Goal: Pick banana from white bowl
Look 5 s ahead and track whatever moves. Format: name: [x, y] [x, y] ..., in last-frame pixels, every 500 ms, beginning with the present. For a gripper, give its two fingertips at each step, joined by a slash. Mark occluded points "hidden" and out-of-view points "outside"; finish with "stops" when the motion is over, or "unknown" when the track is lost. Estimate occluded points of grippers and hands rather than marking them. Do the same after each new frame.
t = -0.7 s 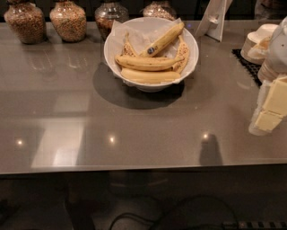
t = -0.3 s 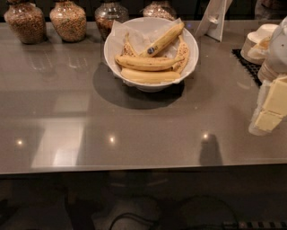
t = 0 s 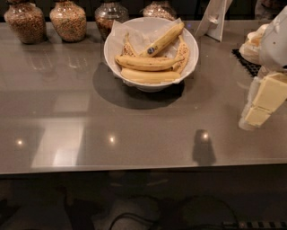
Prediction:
yellow banana: [148, 63] [148, 63] [148, 63] [148, 63] [148, 63] [148, 63] [148, 63] [148, 63] [148, 64] [150, 62] [153, 57]
robot gripper: [246, 127]/[242, 50] [215, 105]/[215, 33] [188, 85]/[191, 20] [168, 70]/[172, 17] [156, 58]/[159, 33] [152, 66]/[154, 42] [148, 74]/[149, 50] [145, 76]/[147, 53] [145, 75]/[147, 54] [147, 72]/[149, 54] [151, 66]/[152, 49]

